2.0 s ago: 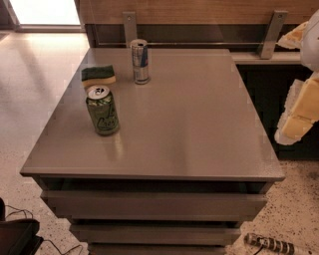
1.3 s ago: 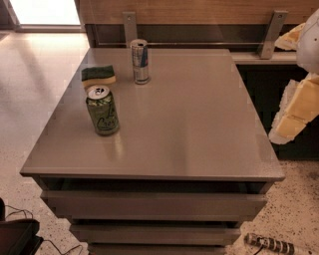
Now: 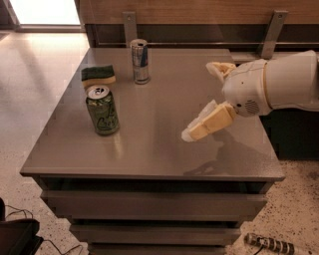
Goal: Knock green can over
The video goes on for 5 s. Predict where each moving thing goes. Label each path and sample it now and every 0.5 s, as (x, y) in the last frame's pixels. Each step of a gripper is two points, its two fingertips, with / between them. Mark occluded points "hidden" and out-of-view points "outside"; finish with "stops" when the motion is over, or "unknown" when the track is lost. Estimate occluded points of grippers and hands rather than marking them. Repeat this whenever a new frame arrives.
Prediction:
robot gripper: (185, 136)/(209, 66) (169, 130)/(194, 61) (157, 128)/(181, 64) (140, 128)/(167, 71) (124, 129)/(151, 77) (108, 131)/(133, 83) (91, 132)/(116, 89) (92, 120)/(105, 96) (91, 118)/(103, 97) stops

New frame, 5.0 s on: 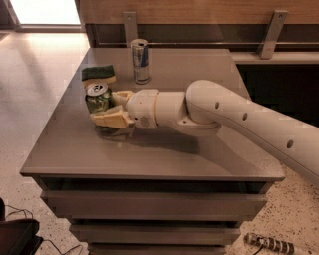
green soda can: (102, 107) (111, 107) (118, 104) (123, 101) (127, 100) (129, 103) (125, 106) (125, 105) (125, 106) stops
robot gripper: (93, 117)/(104, 96) (102, 117)/(113, 95) (109, 116)/(120, 94) (114, 114)/(124, 94) (119, 114)/(129, 94) (121, 116)/(130, 96) (118, 119)/(127, 99) (118, 119)/(127, 99) stops

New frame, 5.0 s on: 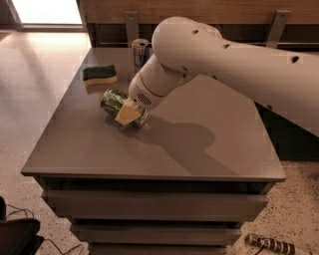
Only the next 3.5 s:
green soda can: (125, 108) (123, 109) (123, 110) (124, 110) (124, 112) (124, 113) (123, 113) (122, 115)
robot gripper: (119, 121)/(127, 101) (118, 122)/(126, 102) (118, 123)/(126, 103) (118, 123)/(127, 103) (119, 125)/(127, 105) (119, 126)/(127, 106) (118, 127)/(126, 107) (117, 130)/(126, 104)

